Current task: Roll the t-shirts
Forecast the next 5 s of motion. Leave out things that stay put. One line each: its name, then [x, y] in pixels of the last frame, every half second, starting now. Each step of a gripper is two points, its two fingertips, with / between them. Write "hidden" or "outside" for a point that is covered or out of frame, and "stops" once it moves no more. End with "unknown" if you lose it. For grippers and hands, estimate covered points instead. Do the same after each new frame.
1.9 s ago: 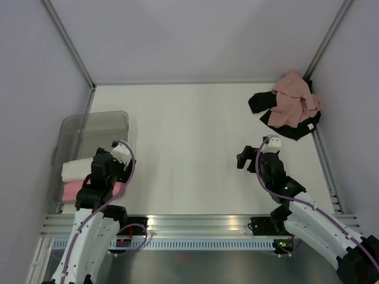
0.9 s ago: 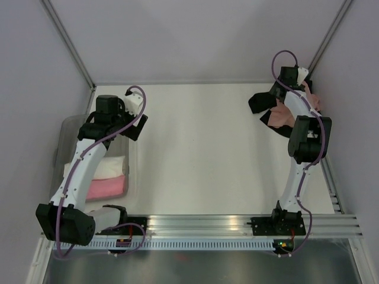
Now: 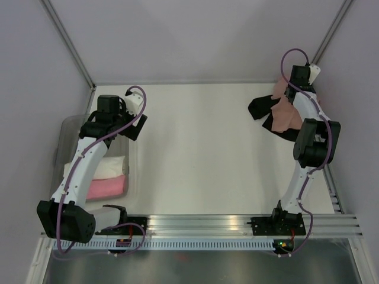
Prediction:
dusty pink printed t-shirt: [293, 105] [265, 95] [218, 92] [181, 165] [178, 173] [178, 163] [178, 149] [179, 135] [188, 148] [190, 151] [190, 151]
robot's left gripper: [120, 119]/[138, 130] [120, 119]/[138, 130] [118, 119]/[137, 129] [118, 118]/[137, 129] [145, 135]/[158, 150] [150, 147]/[159, 161] [157, 156]/[157, 156] [166, 124]/[166, 124] [212, 134]/[215, 151] [180, 135]/[187, 151] [162, 168]/[168, 181]
robot's right gripper: [295, 95]/[295, 95] [302, 72]/[302, 72] [227, 52]/[227, 52] [234, 85]/[234, 85] [222, 127]/[232, 127] [225, 151]/[238, 150] [229, 148]/[229, 148] [209, 77]/[219, 78] [238, 104]/[254, 107] [238, 140]/[246, 142] [223, 162]/[227, 162]

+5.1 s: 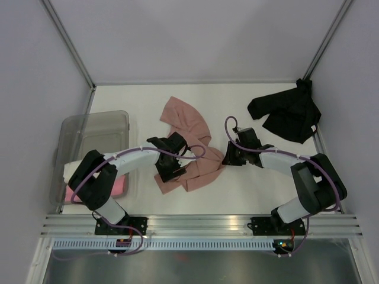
dusty pink printed t-shirt: [190, 151] [189, 146] [197, 142] [200, 140] stops
rolled bright pink t-shirt: [95, 189] [95, 189] [95, 189] [95, 189] [86, 192] stops
robot's left gripper: [162, 169]/[167, 180] [163, 171]/[163, 171] [147, 140]/[152, 145] [139, 164]/[141, 166] [130, 164]/[135, 169] [172, 156]/[177, 174] [192, 152]/[195, 164] [194, 157]/[194, 157] [200, 155]/[200, 169] [197, 169]/[197, 169] [192, 151]/[192, 151]
robot's right gripper: [223, 163]/[226, 163] [228, 151]/[228, 151] [239, 127]/[239, 127] [239, 130]/[239, 130] [239, 130]/[239, 130] [239, 134]/[239, 134] [238, 137]/[238, 137] [243, 135]/[243, 135] [242, 137]/[242, 137] [242, 137]/[242, 137] [249, 137]/[249, 137]

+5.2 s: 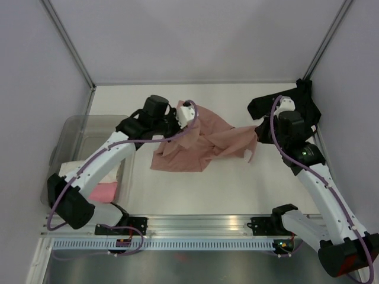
dusty pink printed t-shirt: [199, 140] [200, 141] [197, 143] [197, 143] [197, 143] [199, 143] [210, 137] [204, 117] [191, 93] [201, 67] [209, 120]
robot's left gripper: [183, 130]/[183, 130] [163, 99]/[164, 100] [160, 119]/[162, 122] [150, 147]/[152, 162] [146, 145]/[147, 159] [149, 151]/[149, 151] [142, 132]/[142, 132] [124, 96]/[124, 96] [113, 46]/[113, 46] [110, 46]/[110, 46] [134, 138]/[134, 138]
robot's right gripper: [256, 129]/[256, 129] [255, 122]/[255, 122] [247, 131]/[247, 131] [247, 131]/[247, 131] [246, 132]/[246, 132] [249, 132]/[249, 132] [262, 119]/[262, 119] [277, 83]/[277, 83] [265, 38]/[265, 38] [290, 24]/[290, 24] [269, 127]/[269, 127]

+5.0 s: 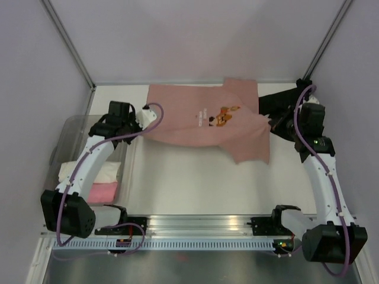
dusty pink printed t-shirt: [210, 118] [204, 137] [205, 140] [205, 140] [205, 132] stops
robot's left gripper: [134, 134]/[134, 134] [132, 163]/[132, 163] [131, 167]/[131, 167] [133, 162]/[133, 162] [135, 148]/[135, 148] [136, 146]/[136, 146] [137, 146]/[137, 146] [137, 143]/[137, 143] stops
robot's right gripper: [270, 122]/[270, 122] [266, 167]/[266, 167] [266, 173]/[266, 173] [266, 167]/[266, 167] [265, 142]/[265, 142] [259, 135]/[268, 141] [268, 161]/[269, 162] [255, 171]/[262, 174] [259, 169]/[259, 169] [254, 150]/[254, 150] [252, 131]/[252, 131]

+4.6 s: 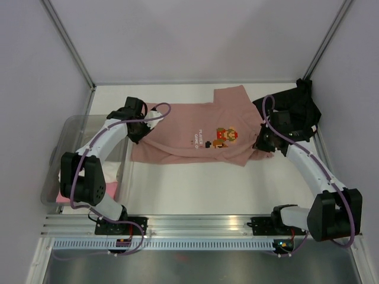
dusty pink printed t-shirt: [204, 130] [204, 129] [204, 129] [204, 128] [204, 128] [204, 128] [205, 129] [208, 132] [213, 146] [214, 154] [216, 156]
robot's left gripper: [139, 140]/[139, 140] [138, 141]/[138, 141] [138, 139]/[138, 139] [136, 137]/[137, 139] [135, 130]/[143, 136] [138, 145]/[146, 156] [137, 151]/[143, 162] [141, 159]/[141, 159] [146, 176]/[146, 176] [139, 183]/[143, 192] [141, 165]/[145, 169]
robot's right gripper: [253, 147]/[253, 147] [252, 129]/[252, 129] [252, 124]/[252, 124] [251, 124]/[251, 124] [255, 121]/[267, 126] [265, 147]/[277, 154] [262, 155]/[269, 160] [273, 162]/[273, 162] [282, 173]/[282, 173] [283, 180]/[291, 191] [280, 153]/[286, 158]

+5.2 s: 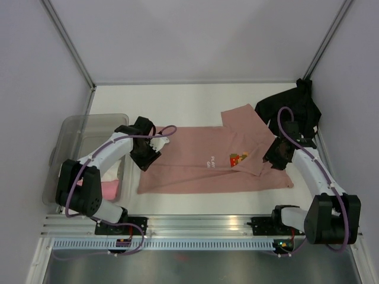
robot's left gripper: [141, 164]/[146, 170] [141, 166]/[146, 171] [141, 166]/[146, 171] [141, 166]/[146, 171] [141, 165]/[146, 171] [140, 165]/[145, 170] [140, 165]/[145, 170] [140, 164]/[145, 169] [140, 160]/[146, 165] [143, 133]/[150, 138] [140, 126]/[148, 130]
robot's right gripper: [264, 161]/[271, 166] [253, 168]/[261, 174] [255, 171]/[256, 172] [255, 167]/[255, 167] [239, 152]/[239, 152] [232, 147]/[232, 147] [227, 145]/[228, 145] [225, 138]/[231, 140] [247, 145]/[247, 145] [248, 117]/[249, 118] [245, 101]/[250, 103]

